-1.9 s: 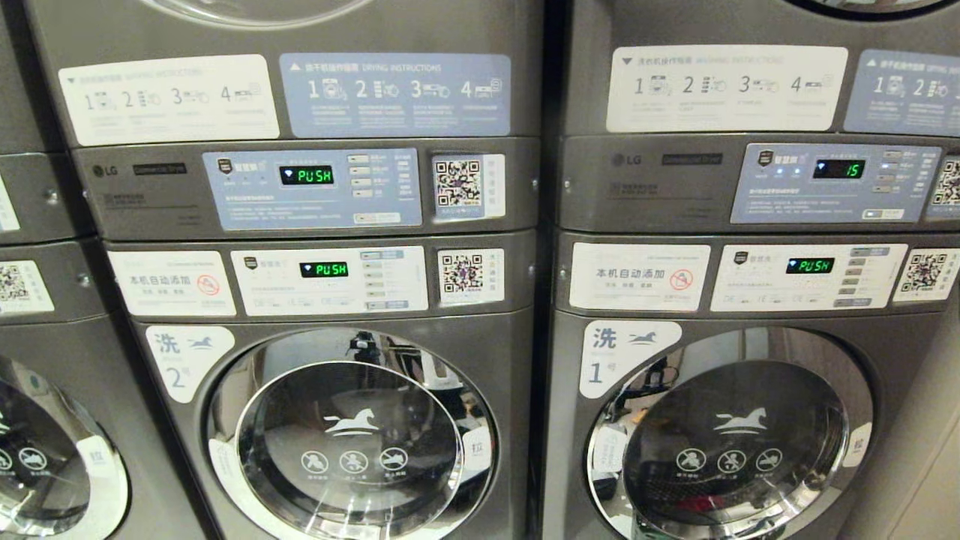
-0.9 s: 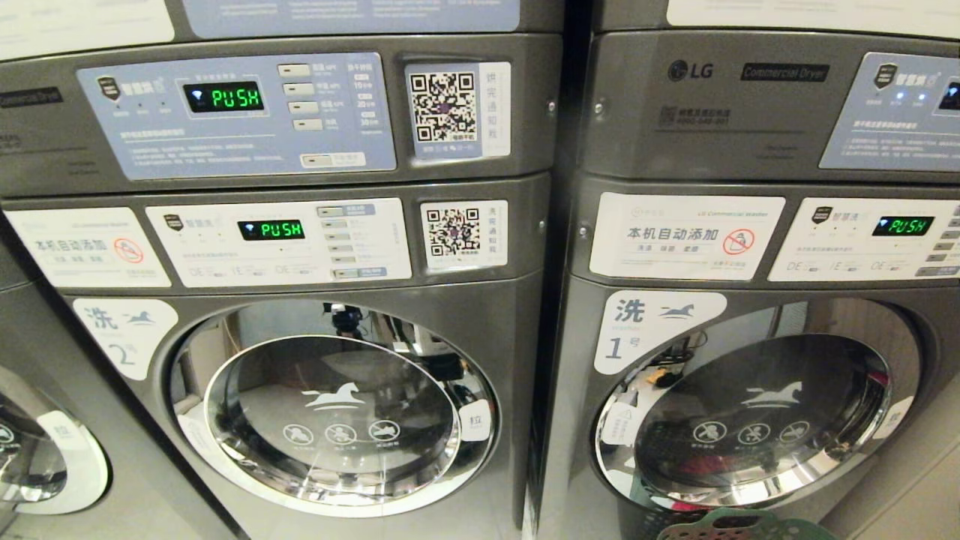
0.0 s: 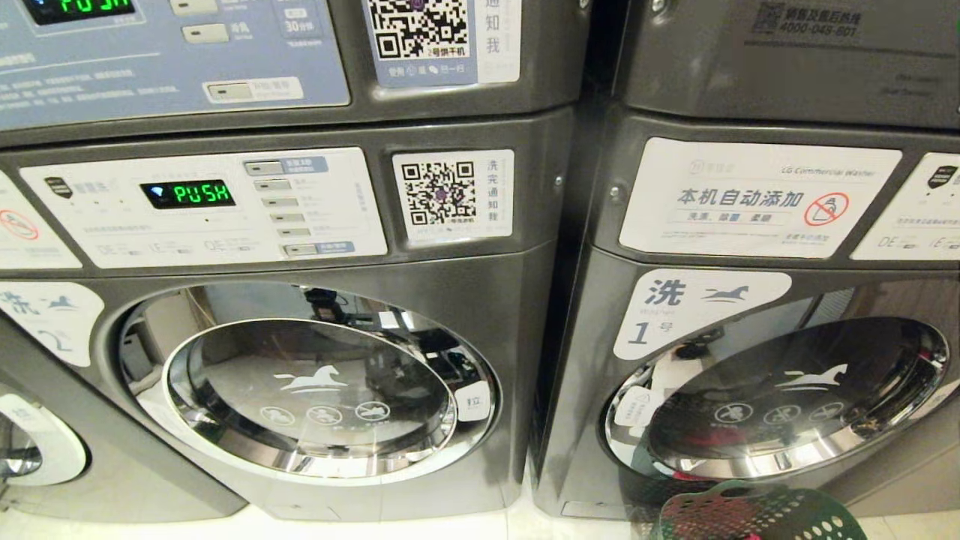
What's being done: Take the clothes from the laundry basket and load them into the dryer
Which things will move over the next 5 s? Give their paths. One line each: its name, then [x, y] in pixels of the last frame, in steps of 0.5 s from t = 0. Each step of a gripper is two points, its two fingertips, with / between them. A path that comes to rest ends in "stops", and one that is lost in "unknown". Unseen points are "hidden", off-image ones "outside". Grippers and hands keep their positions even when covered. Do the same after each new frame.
red garment: hidden [736, 531] [748, 523] [760, 518] [772, 517] [784, 515] stops
green perforated laundry basket: [759, 517] [763, 513] [770, 508] [781, 505] [793, 502] [805, 499] stops

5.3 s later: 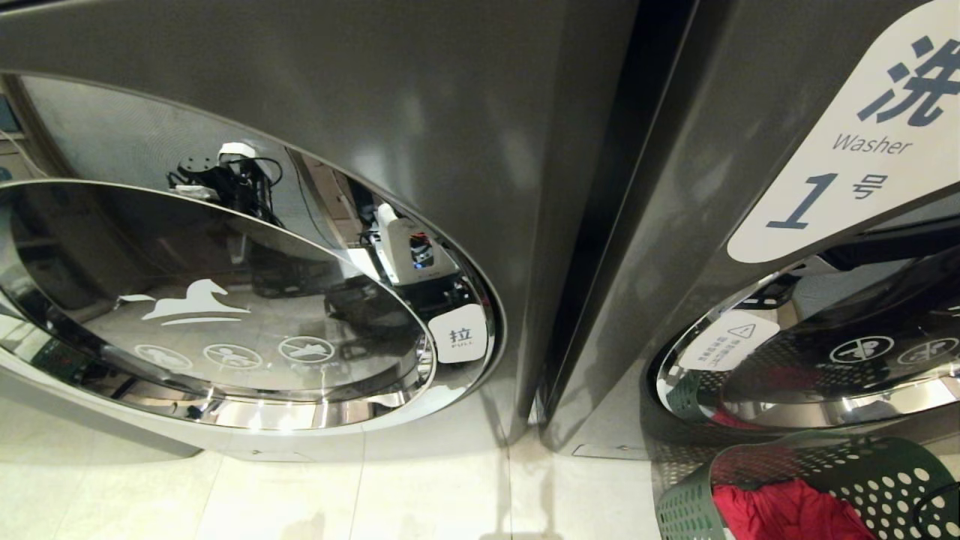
red garment: [789, 515] [789, 515] [791, 514] [793, 513] [795, 513] [795, 513] [795, 513] [796, 515] [810, 523] [873, 516] [883, 506]
right gripper: outside outside outside outside [828, 537]/[844, 507] [826, 538]/[838, 518] [831, 538]/[841, 522] [840, 538]/[849, 529] [885, 534]/[894, 519] outside outside

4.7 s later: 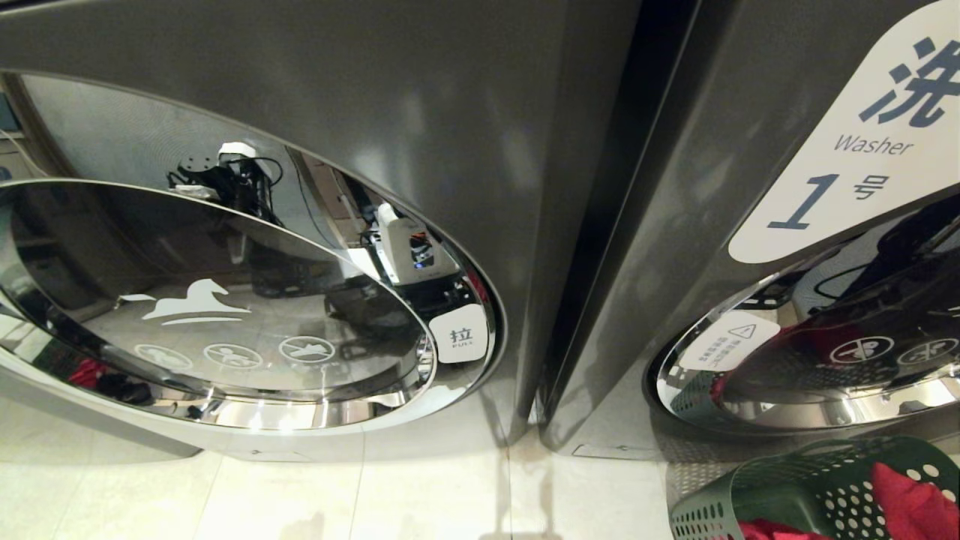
red garment: [894, 513] [877, 503] [894, 506] [897, 505] [903, 506] [903, 507] [903, 507] [903, 510] [924, 499] [943, 484] [945, 480]

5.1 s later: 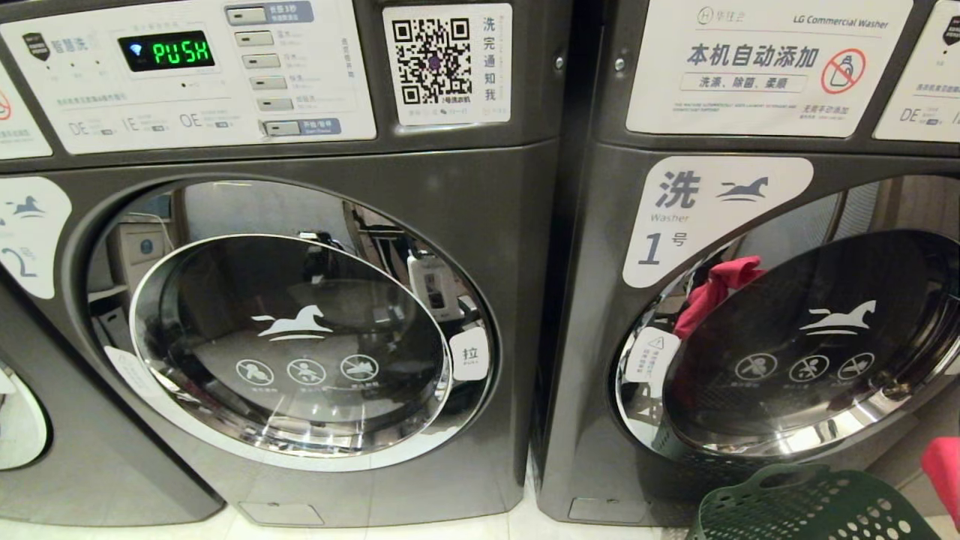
green perforated laundry basket: [818, 509] [849, 509] [872, 509] [893, 509] [913, 512] [926, 520] hidden hidden hidden hidden hidden

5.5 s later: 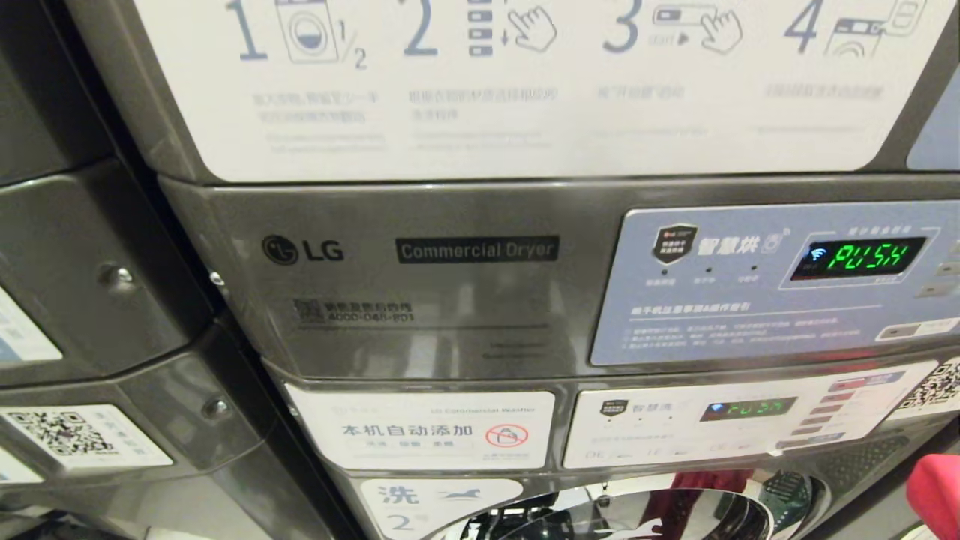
red garment: [936, 492] [936, 492] [936, 493] [936, 495] [936, 495] [936, 495] [935, 496] [934, 496] [933, 496] [933, 496] [930, 532]

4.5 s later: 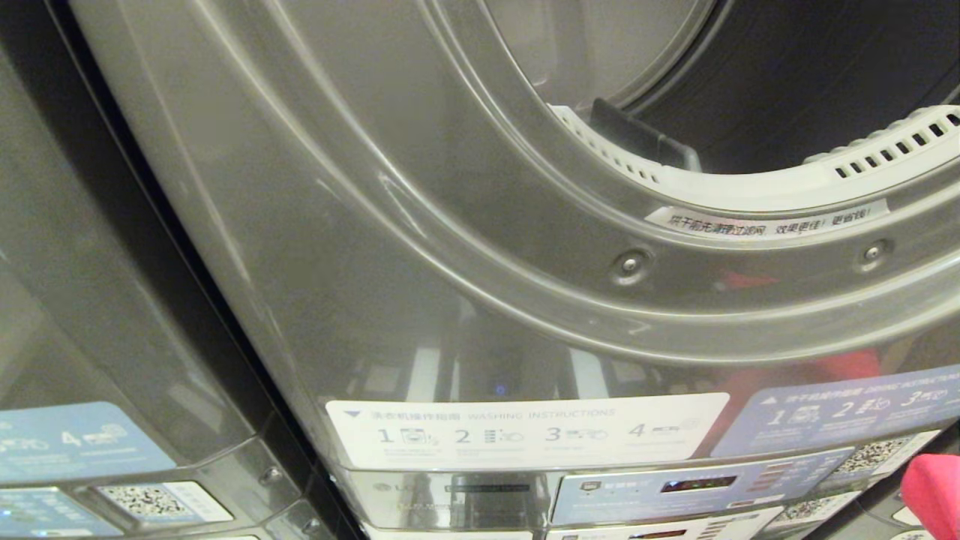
red garment: [933, 496] [927, 529] [888, 474] [846, 398] [805, 321] [770, 271] [747, 272] [737, 276] [733, 286] [728, 306] [728, 330]

